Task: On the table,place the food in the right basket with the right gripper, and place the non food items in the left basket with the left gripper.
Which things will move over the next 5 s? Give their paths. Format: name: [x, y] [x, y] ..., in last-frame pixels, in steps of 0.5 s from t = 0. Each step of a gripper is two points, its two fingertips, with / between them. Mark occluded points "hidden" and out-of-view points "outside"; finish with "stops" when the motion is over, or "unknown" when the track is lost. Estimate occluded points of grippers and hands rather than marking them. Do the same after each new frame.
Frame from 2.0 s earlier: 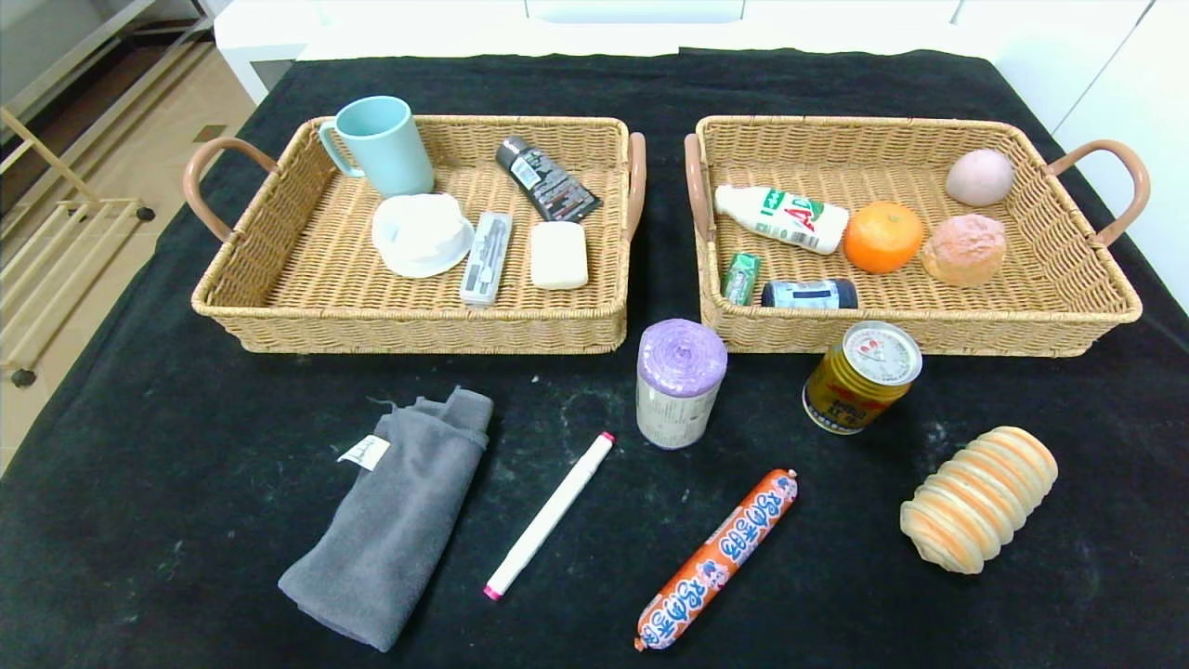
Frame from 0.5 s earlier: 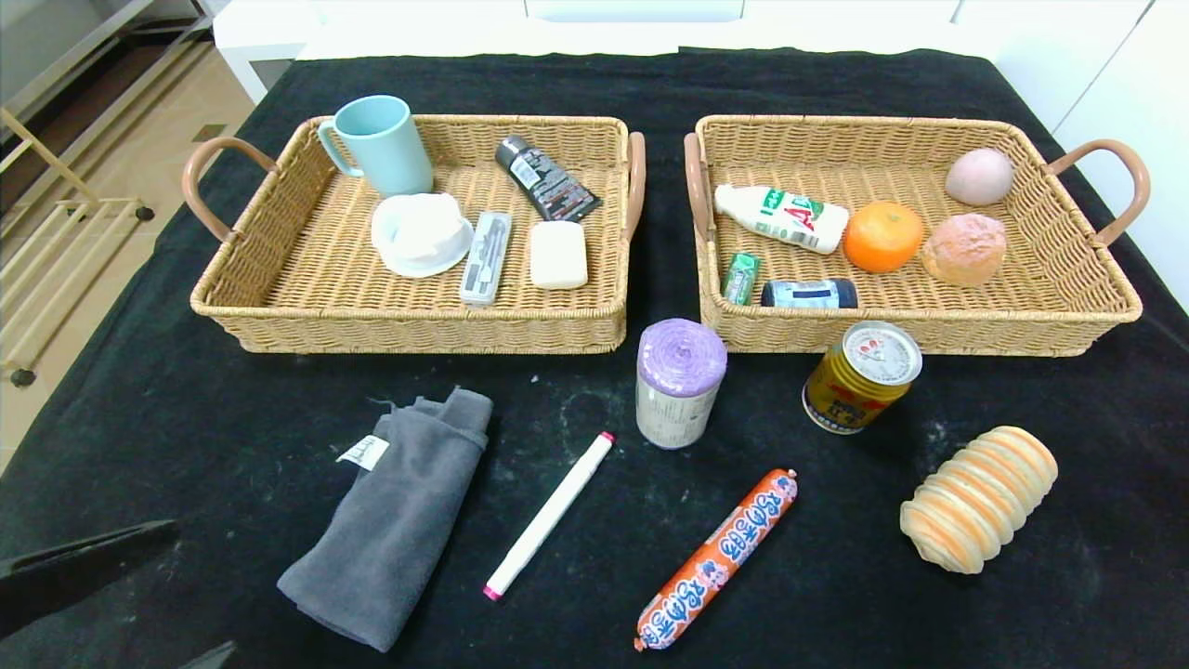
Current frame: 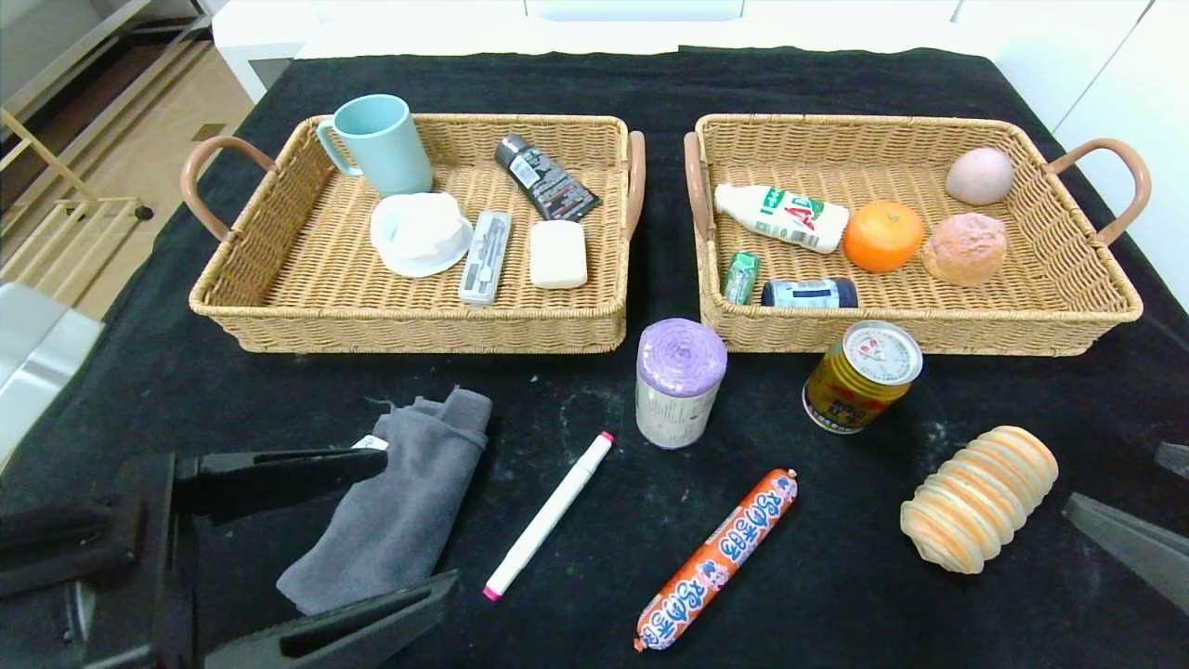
robot's left gripper: [381, 461]/[444, 586] [405, 425]/[479, 525] [405, 427]/[478, 527] [400, 424]/[475, 522] [399, 425]/[474, 523] [402, 430]/[477, 529] [402, 433]/[477, 534] [402, 435]/[477, 536] stops
robot's right gripper: [1074, 503]/[1164, 455] [1032, 514]/[1121, 465] [1039, 480]/[1153, 457] [1009, 449]/[1133, 490] [975, 420]/[1086, 489] [968, 439]/[1077, 512] [951, 452]/[1058, 523] [944, 457]/[1049, 527] [940, 456]/[1043, 526] [949, 466]/[1022, 516] [971, 487]/[1005, 511]

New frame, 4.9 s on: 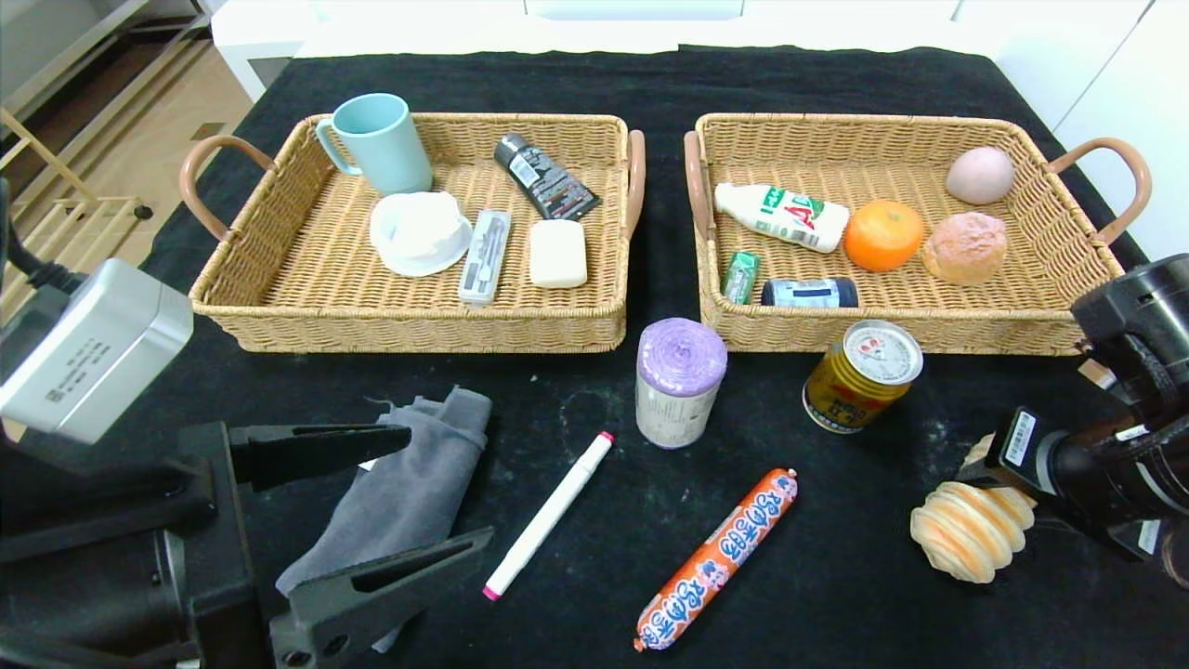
striped bread roll: [983, 505] [983, 505] [991, 504] [1036, 486] [1072, 437] [1074, 366] [1034, 259] [1010, 202] [991, 169] [978, 167] [968, 174]
robot's left gripper: [404, 438]/[477, 544] [405, 442]/[478, 549] [406, 444]/[479, 552] [404, 442]/[477, 551] [396, 435]/[469, 545] [388, 430]/[460, 543] [384, 427]/[457, 541] stops
robot's right gripper: [967, 484]/[1008, 512] [972, 489]/[1004, 511] [981, 492]/[1005, 508] [1025, 469]/[1049, 482] [1056, 417]/[1080, 424] [1057, 348]/[1082, 352] [1012, 243]/[1036, 246] [994, 188]/[1016, 191] [981, 159]/[1002, 162] [968, 156]/[988, 160] [953, 160]/[992, 166]

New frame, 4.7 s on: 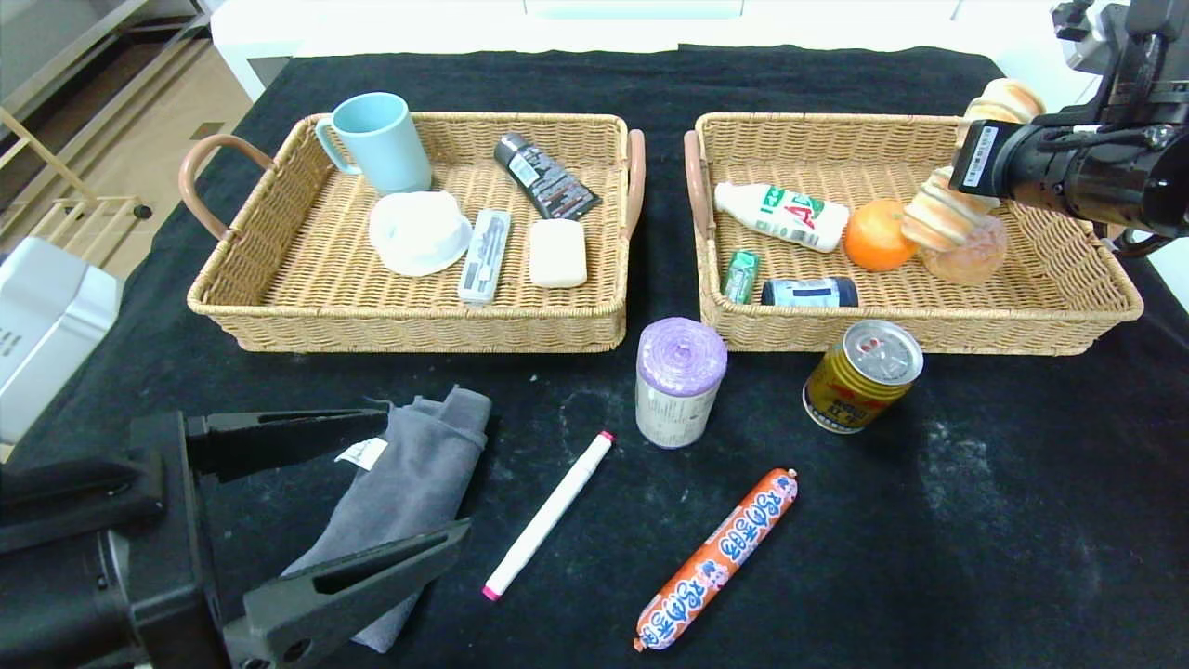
striped bread roll: [972, 167] [965, 180] [957, 194] [941, 212] stops
robot's right gripper: [964, 160]/[984, 163] [942, 162]/[1002, 171] [924, 164]/[1008, 177] [924, 170]/[1019, 183] [923, 219]/[1032, 226] [896, 296]/[1014, 296] [856, 342]/[972, 340] [830, 365]/[944, 362] [817, 375]/[927, 370] [806, 374]/[915, 371] [814, 375]/[892, 373]

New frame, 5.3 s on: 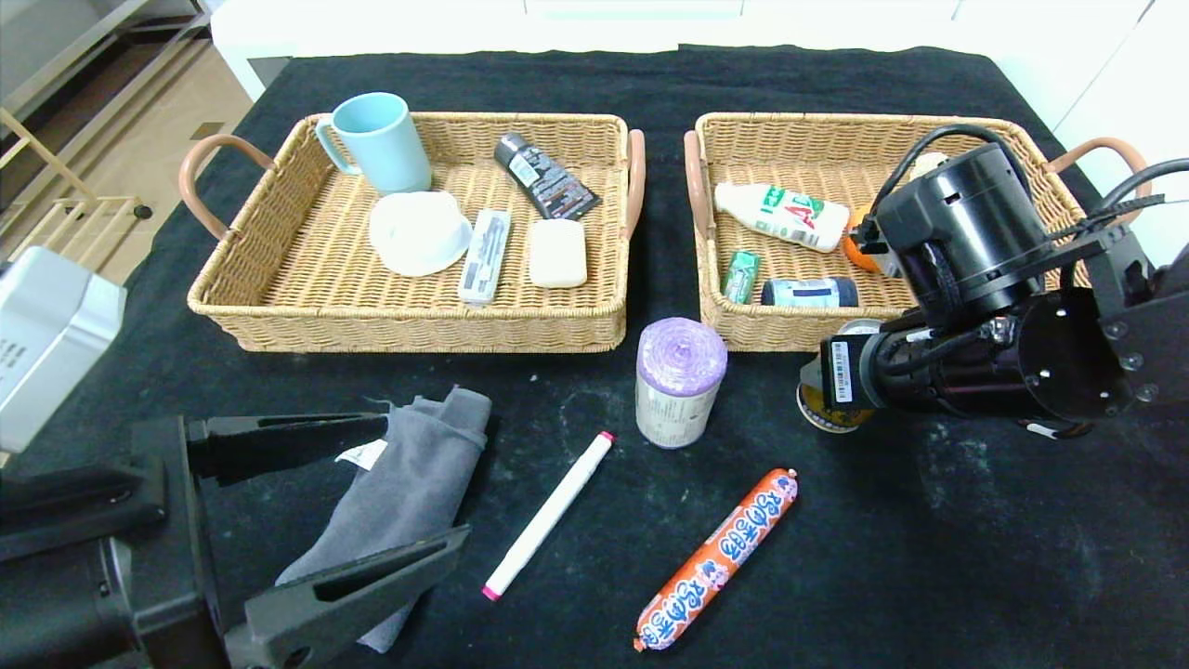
gold drink can: [853, 375] [853, 375] [856, 377] [870, 352] [860, 303] [842, 250] [825, 197] [806, 193] [790, 197] [803, 230] [814, 243]
white AD milk bottle: [784, 217] [784, 217] [784, 217] [784, 217] [784, 217] [784, 217] [784, 217] [784, 217] [784, 217] [786, 199] [791, 171]
robot's right gripper: [815, 375]/[888, 374] [816, 377]/[888, 375] [819, 375]/[892, 374] [832, 351]/[909, 351] [851, 290]/[932, 294] [849, 199]/[931, 209] [793, 180]/[869, 190] [766, 174]/[836, 185] [755, 191]/[823, 200] [755, 189]/[844, 201] [787, 212]/[891, 223]

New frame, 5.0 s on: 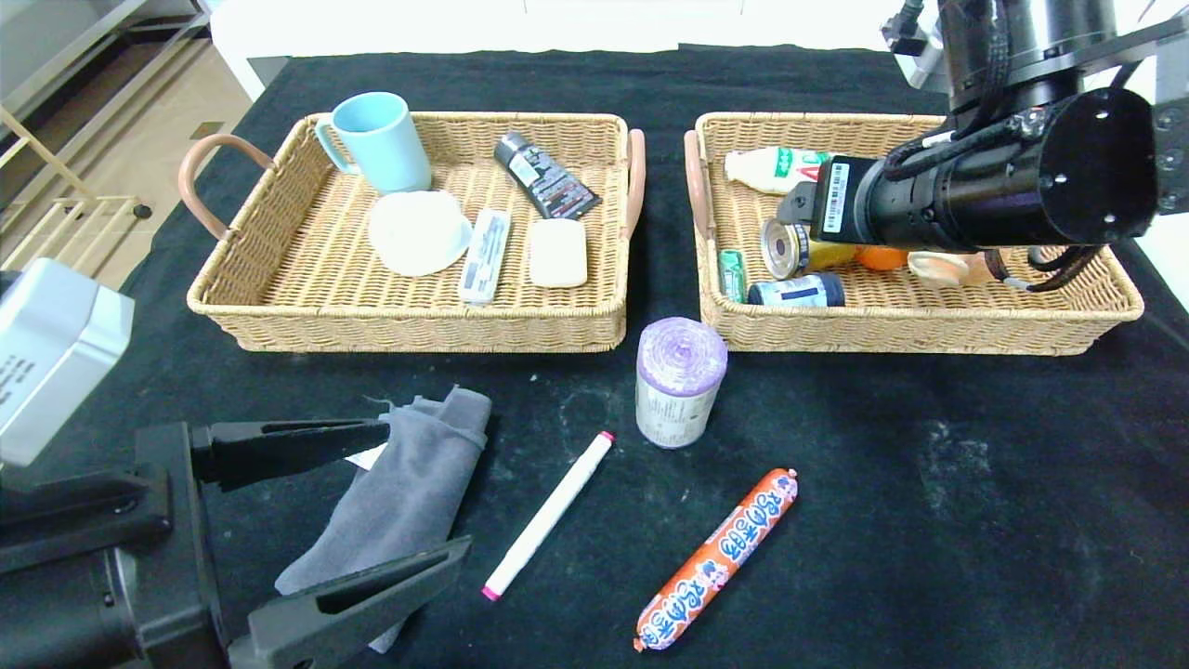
orange wrapped sausage: [717, 559] [717, 559] [717, 559] [717, 559] [717, 559] [717, 559] [717, 559] [717, 561] [720, 569] [730, 575] [750, 576]
white AD milk bottle: [791, 171] [790, 183] [791, 197] stops
robot's right gripper: [787, 212]/[891, 223] [820, 268]/[940, 290] [810, 341]/[934, 365] [771, 418]/[891, 444] [740, 470]/[859, 491] [713, 493]/[831, 508] [688, 502]/[805, 515] [691, 509]/[798, 520] [728, 517]/[764, 520] [730, 519]/[764, 522] [743, 520]/[777, 523]

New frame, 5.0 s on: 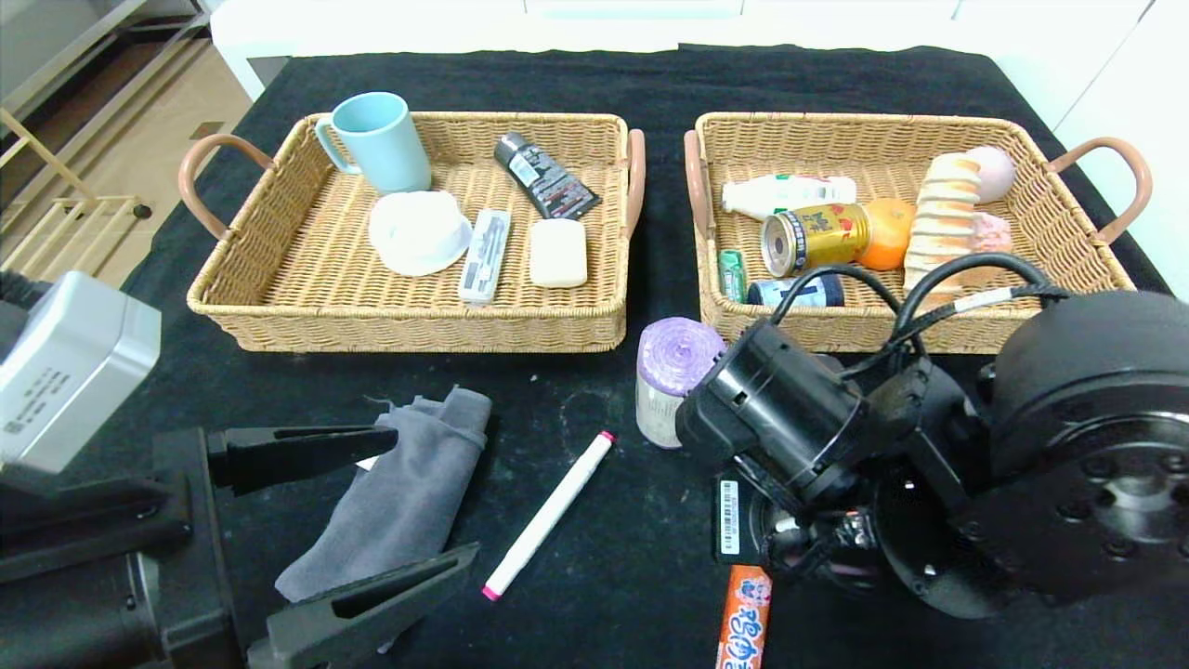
orange wrapped sausage: [750, 576] [790, 501] [852, 346] [864, 216] [841, 174] [826, 173] [813, 178] [795, 197] [730, 240] stops
robot's right gripper: [743, 520]/[777, 523] [782, 451]/[817, 457] [840, 310]/[875, 319] [861, 184]/[891, 199] [844, 136]/[872, 151] [828, 137]/[854, 151] [819, 145]/[844, 158] [808, 146]/[850, 167] [790, 139]/[863, 174] [785, 202]/[881, 220] [831, 316]/[921, 303]

